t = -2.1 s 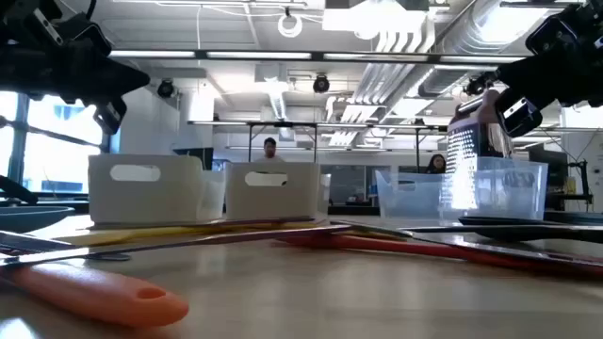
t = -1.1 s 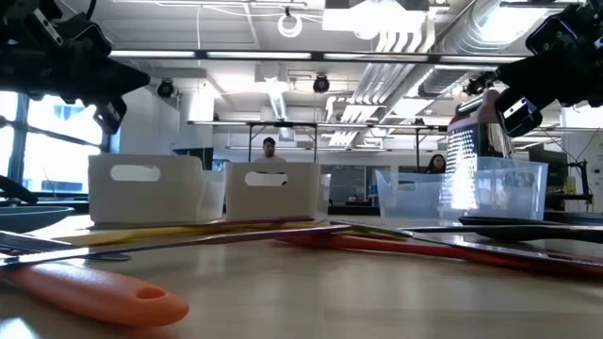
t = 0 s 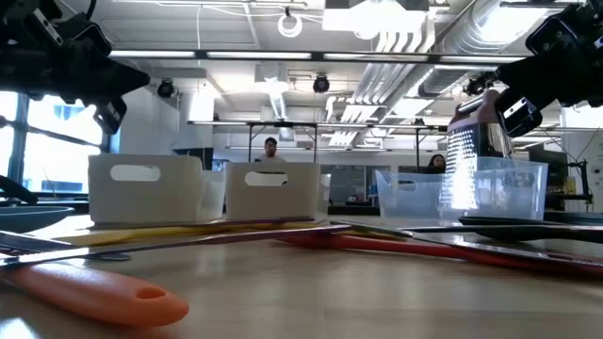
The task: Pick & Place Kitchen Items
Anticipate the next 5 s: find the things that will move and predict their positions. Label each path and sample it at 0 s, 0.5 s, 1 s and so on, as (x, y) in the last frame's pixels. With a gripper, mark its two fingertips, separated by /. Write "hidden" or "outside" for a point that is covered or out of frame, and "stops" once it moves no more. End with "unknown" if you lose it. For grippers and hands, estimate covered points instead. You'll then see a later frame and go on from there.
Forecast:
robot's left gripper: (147, 82)/(147, 82) (147, 82)/(147, 82) (150, 83)/(150, 83) (147, 43)/(127, 12) outside outside (53, 52)/outside outside outside outside outside
robot's right gripper: (497, 74)/(497, 75) (497, 73)/(496, 74) (504, 9)/(503, 10) outside outside outside outside outside outside outside outside

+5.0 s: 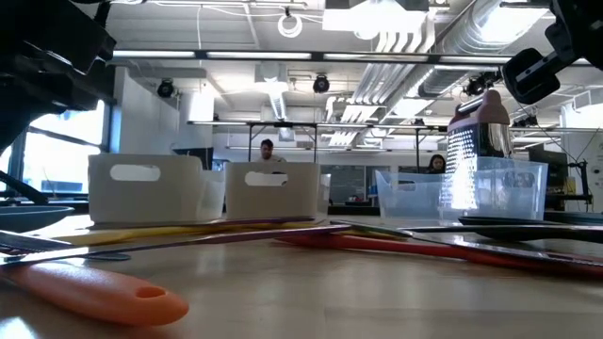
gray metal table knife: (40, 246) (40, 244) (40, 242) (40, 240) (41, 239) (65, 130) (120, 31) (148, 9) (149, 52) (157, 104) (162, 123)
robot's left gripper: outside outside outside outside outside outside (155, 50)/(153, 51) outside (158, 57)/(161, 55) (179, 98)/(182, 97) (177, 133)/(179, 132)
robot's right gripper: outside outside outside outside outside outside outside (559, 0)/(557, 1) (556, 23)/(555, 24) (542, 31)/(541, 32) (546, 35)/(544, 36)

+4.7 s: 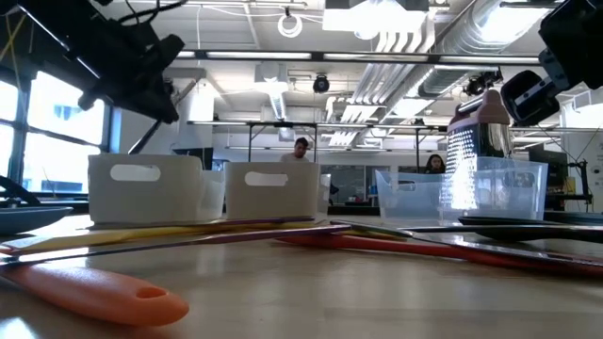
gray metal table knife: (162, 118) (161, 126) (161, 135) (161, 143) (172, 155) (177, 179) hidden hidden hidden hidden hidden
robot's left gripper: (177, 115)/(180, 114) (173, 141)/(175, 141) (168, 144)/(171, 143) (166, 147)/(168, 147) (162, 164)/(167, 164) (164, 165)/(168, 165) (207, 107)/(211, 106) (157, 43)/(158, 33) outside outside outside
robot's right gripper: (544, 32)/(543, 33) (546, 36)/(544, 37) (545, 38)/(543, 39) (545, 39)/(543, 40) (545, 40)/(543, 41) (545, 41)/(543, 42) (545, 45)/(544, 46) (545, 49)/(544, 50) stops

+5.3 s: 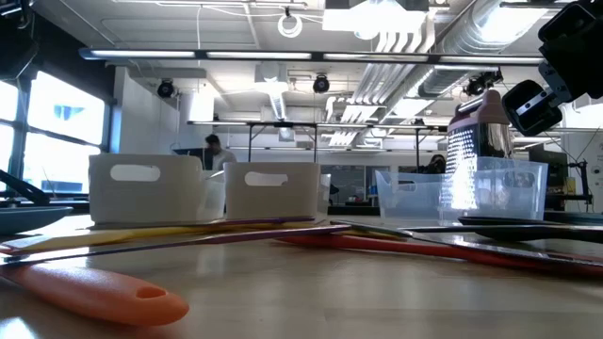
blue serving spoon: (26, 218) (26, 218) (26, 218) (26, 218) (26, 218) (26, 218) (26, 218) (26, 218) (28, 217) (33, 214) (37, 211)
robot's right gripper: (545, 50)/(543, 51) (545, 51)/(543, 52) (545, 51)/(544, 52) (545, 51)/(543, 52) (545, 51)/(543, 52) (545, 51)/(544, 52) (545, 51)/(544, 52) (545, 51)/(544, 52) (545, 52)/(544, 53) (544, 62)/(543, 63) (543, 65)/(542, 66)

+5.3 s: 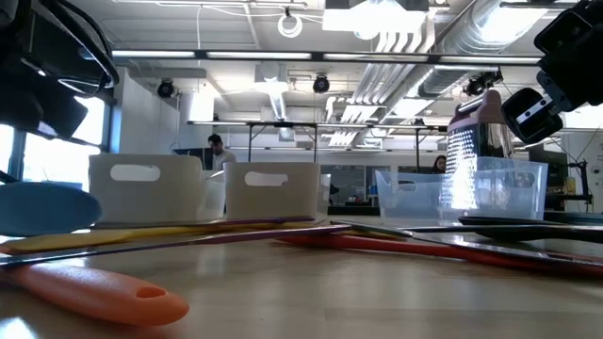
blue serving spoon: (40, 209) (68, 100) (162, 42) (288, 56) (325, 60) (364, 66) (372, 72) (389, 70) (430, 62) (454, 61) (438, 47)
robot's left gripper: outside outside (245, 1)/outside (346, 8)/(349, 6) outside (398, 15)/(402, 13) (405, 22)/(409, 20) (406, 24)/(412, 21) outside (354, 20)/outside (354, 17)/(371, 1)
robot's right gripper: (543, 66)/(542, 67) (543, 65)/(542, 66) (526, 8)/(525, 9) outside outside outside outside outside outside outside/(451, 3) outside

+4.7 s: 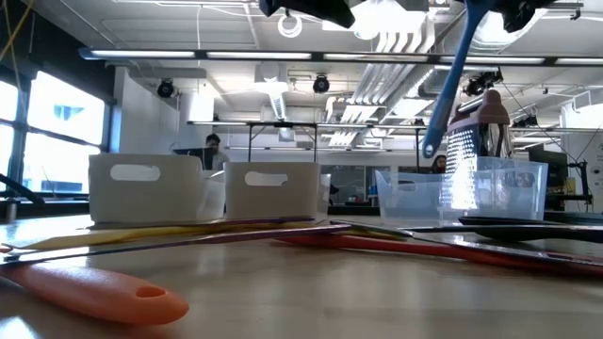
blue serving spoon: (459, 62) (424, 38) (400, 17) (383, 18) (375, 26) (383, 25) (400, 19) (396, 15) (377, 43) (394, 34) (403, 45)
robot's left gripper: (354, 20)/outside outside outside (411, 33)/(421, 29) (408, 39)/(411, 38) (400, 49)/(403, 48) (327, 84)/(327, 84) (298, 53)/(298, 53) (303, 60)/(305, 59) (327, 49)/(330, 46) (331, 44)/(334, 41)
robot's right gripper: outside outside outside outside outside outside outside outside (405, 6)/outside (385, 58)/(391, 32) (387, 54)/(388, 50)

